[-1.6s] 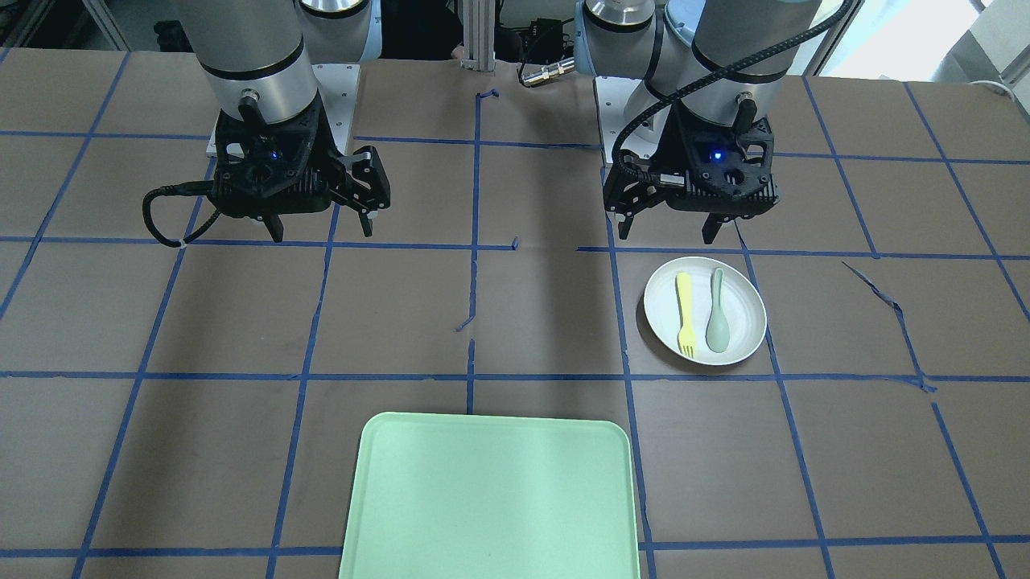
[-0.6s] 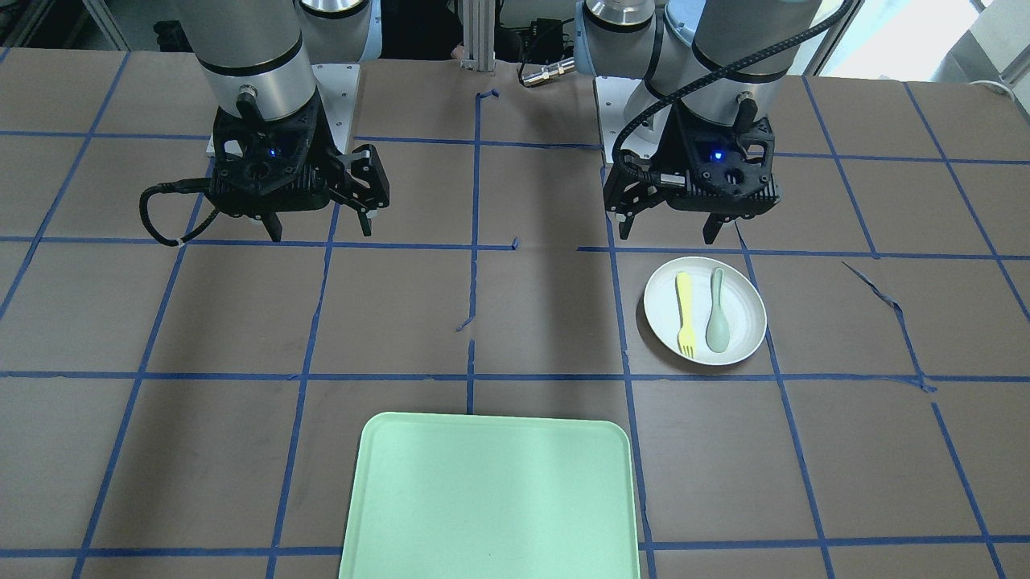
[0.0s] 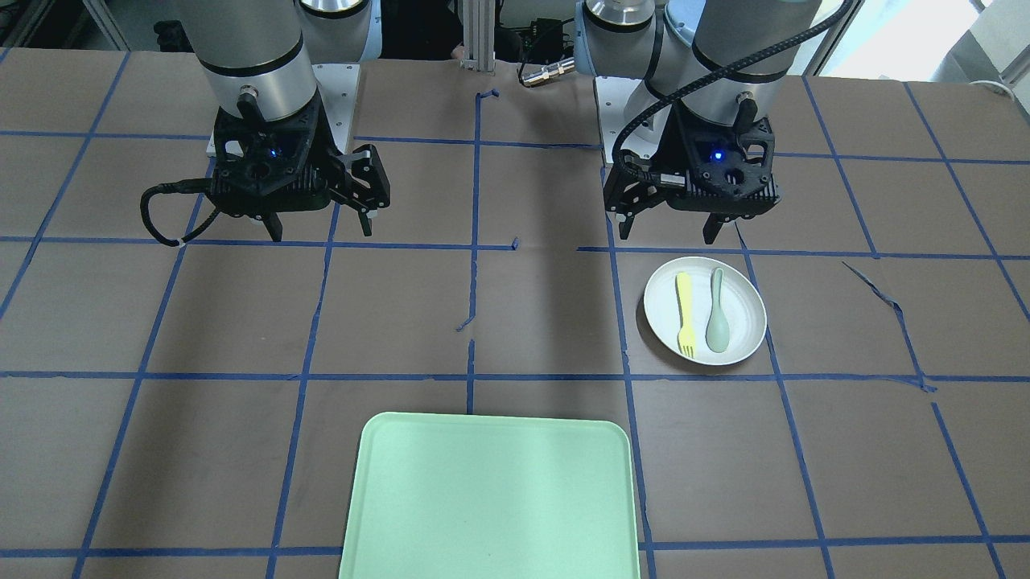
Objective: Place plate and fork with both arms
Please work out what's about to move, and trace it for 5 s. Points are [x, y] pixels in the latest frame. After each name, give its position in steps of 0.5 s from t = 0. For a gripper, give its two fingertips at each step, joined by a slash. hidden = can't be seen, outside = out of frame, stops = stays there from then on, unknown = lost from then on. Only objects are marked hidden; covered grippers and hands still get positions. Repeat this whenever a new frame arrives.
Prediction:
white round plate: [705, 310] [705, 310] [705, 310] [705, 310] [705, 310] [705, 311] [706, 313] [697, 329] [652, 377] [587, 434] [523, 491]
yellow plastic fork: [684, 314] [684, 314] [684, 314] [684, 314] [684, 314] [684, 314] [685, 317] [674, 333] [627, 383] [565, 442] [502, 501]
grey-green plastic spoon: [716, 312] [716, 312] [716, 312] [716, 312] [716, 312] [716, 312] [718, 315] [710, 330] [665, 378] [602, 436] [538, 494]
robot's left gripper: [702, 239]/[625, 234] [702, 239]/[625, 235] [702, 239]/[626, 235] [712, 244]/[637, 240] [785, 281]/[726, 274] [789, 308]/[744, 304] [766, 312]/[752, 311] [758, 326]/[755, 326] [694, 388]/[692, 388] [603, 482]/[601, 482] [570, 508]/[567, 508]

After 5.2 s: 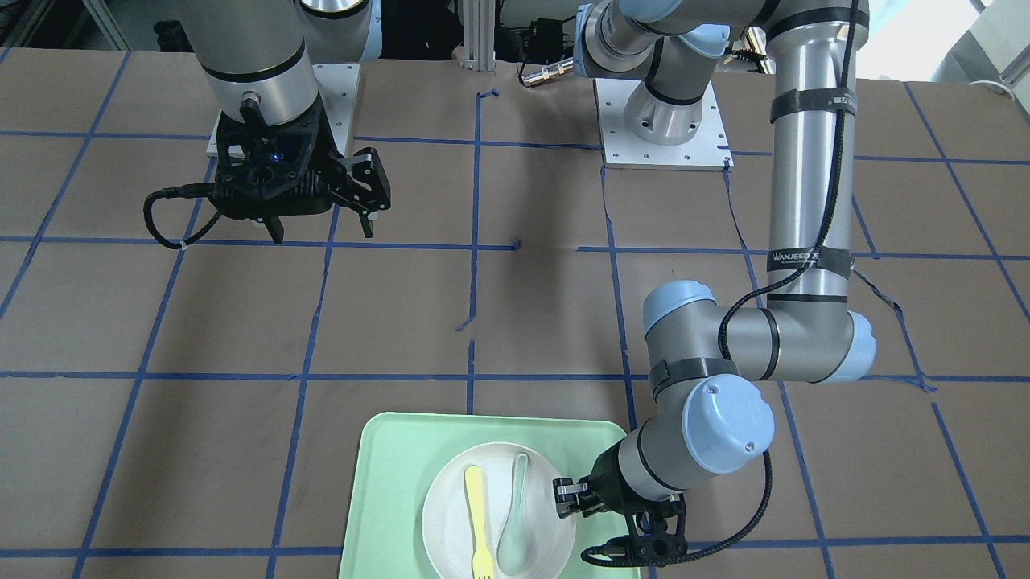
robot's left gripper: [577, 509]/[563, 510] [645, 456]/[584, 459] [690, 307]/[621, 310] [695, 225]/[624, 227] [693, 220]/[623, 222] [693, 222]/[622, 224] stops
robot's right gripper: [367, 233]/[286, 239] [367, 233]/[286, 239] [367, 233]/[285, 239] [369, 239]/[288, 245] [415, 368]/[336, 367] [482, 488]/[413, 482] [494, 504]/[434, 507] [489, 499]/[448, 505] [491, 498]/[458, 503] [486, 499]/[463, 503] [480, 497]/[464, 500]

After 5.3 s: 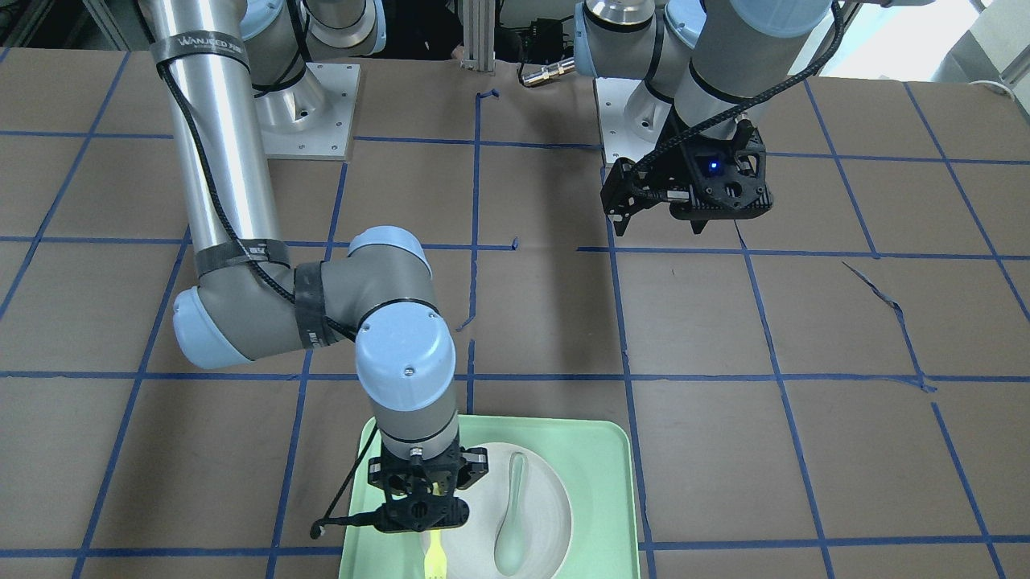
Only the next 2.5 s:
yellow plastic fork: [435, 528] [415, 521] [395, 514] stops
robot's right gripper: [446, 494]/[430, 496] [404, 480]/[388, 480] [410, 474]/[366, 477] [354, 372]/[275, 374] [309, 223]/[222, 222] [312, 203]/[228, 201]

